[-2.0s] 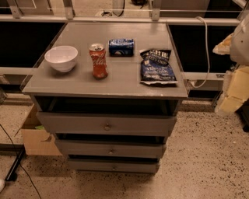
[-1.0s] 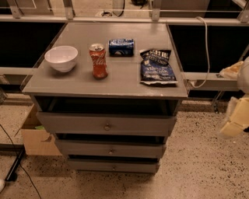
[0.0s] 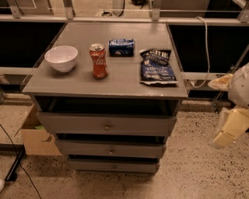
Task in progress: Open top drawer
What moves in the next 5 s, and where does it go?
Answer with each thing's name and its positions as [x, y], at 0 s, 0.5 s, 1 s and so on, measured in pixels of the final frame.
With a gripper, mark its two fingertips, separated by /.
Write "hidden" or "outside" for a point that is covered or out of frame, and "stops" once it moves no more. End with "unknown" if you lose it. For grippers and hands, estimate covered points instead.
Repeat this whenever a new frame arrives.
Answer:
robot gripper with yellow fingers: [209, 84]/[212, 146] [189, 93]/[196, 154] [183, 98]/[190, 159] [181, 101]/[187, 160] [178, 104]/[182, 161] [170, 115]/[173, 169] [161, 122]/[164, 173] [157, 123]/[157, 170] [155, 122]/[153, 167] [156, 119]/[151, 165] [154, 115]/[149, 160]

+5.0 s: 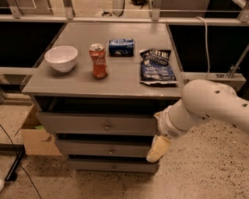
robot gripper with yellow fingers: [154, 115]/[149, 160] [148, 112]/[143, 155] [144, 110]/[139, 152] [141, 109]/[137, 150] [139, 111]/[135, 152] [139, 112]/[137, 153] [143, 115]/[143, 157] [143, 112]/[141, 153] [142, 111]/[139, 151] [141, 111]/[138, 151] [141, 112]/[139, 153]

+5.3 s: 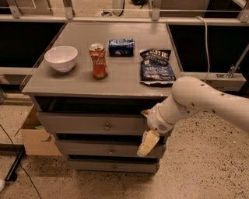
grey top drawer: [107, 116] [107, 116] [107, 116] [107, 116] [107, 116] [107, 116] [107, 117] [106, 118] [106, 120] [106, 122] [105, 124]
robot gripper with yellow fingers: [141, 112]/[140, 155] [141, 112]/[139, 154] [141, 113]/[138, 153] [140, 112]/[136, 152] [139, 111]/[134, 151] [139, 110]/[132, 147] [139, 112]/[133, 136] [137, 114]/[133, 131] [136, 117]/[133, 130] [136, 121]/[133, 133] [137, 124]/[135, 135]

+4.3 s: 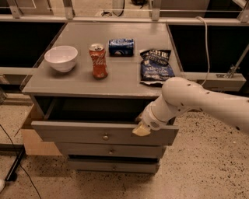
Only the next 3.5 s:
grey top drawer: [106, 122] [106, 123] [105, 126] [105, 128] [104, 129] stops
robot gripper with yellow fingers: [136, 120]/[133, 132] [136, 123]/[134, 134] [137, 128]/[136, 137] [139, 133]/[139, 139] [140, 135]/[140, 140] [141, 137]/[141, 141] [146, 140]/[145, 144] [149, 143]/[148, 147]

